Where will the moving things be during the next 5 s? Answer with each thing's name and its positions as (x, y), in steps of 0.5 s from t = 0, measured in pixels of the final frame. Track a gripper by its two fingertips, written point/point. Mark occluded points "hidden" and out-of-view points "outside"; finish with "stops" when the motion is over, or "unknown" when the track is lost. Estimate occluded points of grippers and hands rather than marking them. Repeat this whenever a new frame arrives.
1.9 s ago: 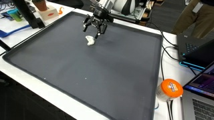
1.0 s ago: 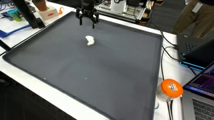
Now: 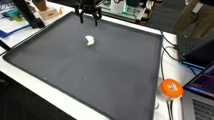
gripper: (83, 23)/(96, 26) (71, 6)/(84, 14) outside/(97, 7) outside/(100, 9) (94, 9)/(105, 20) (93, 23)/(102, 35) (88, 31)/(96, 43) (87, 36)/(93, 46) (88, 40)/(90, 44) (89, 42)/(89, 43) (89, 40)/(93, 46)

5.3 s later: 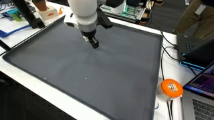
gripper: (87, 38)/(94, 47) (89, 39)/(98, 48) (91, 40)/(100, 48) (89, 38)/(97, 47) (83, 29)/(94, 40) (79, 17)/(91, 28) (80, 16)/(92, 26) (74, 17)/(90, 25) (74, 22)/(90, 29) (83, 25)/(95, 34) (82, 34)/(93, 40)

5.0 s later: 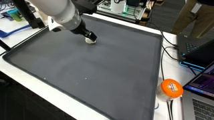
gripper: (82, 34)/(93, 40) (80, 36)/(92, 42) (81, 35)/(93, 42) (82, 38)/(93, 45) (82, 37)/(93, 44) (82, 36)/(93, 43) (81, 37)/(92, 45) (80, 39)/(91, 46) (79, 38)/(90, 46) (80, 30)/(91, 38) (82, 29)/(93, 36)

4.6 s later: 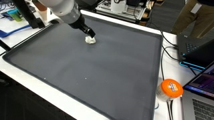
gripper: (81, 29)/(92, 37) (82, 29)/(93, 36) (83, 31)/(93, 38) (85, 31)/(95, 37) (85, 31)/(95, 37) (85, 30)/(94, 37) (84, 31)/(93, 38) stops

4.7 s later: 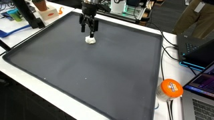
gripper: (83, 33)/(92, 38) (78, 31)/(87, 36) (86, 32)/(96, 36) (89, 32)/(100, 37) (89, 32)/(99, 38) (90, 33)/(99, 38) (94, 34)/(103, 39) (93, 34)/(102, 39) (91, 32)/(101, 37) (91, 32)/(101, 38) (92, 33)/(101, 39)

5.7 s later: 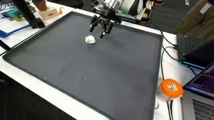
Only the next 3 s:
gripper: (91, 33)/(101, 39) (90, 26)/(102, 30) (102, 25)/(116, 27) (102, 24)/(118, 26) (100, 11)/(115, 13) outside outside

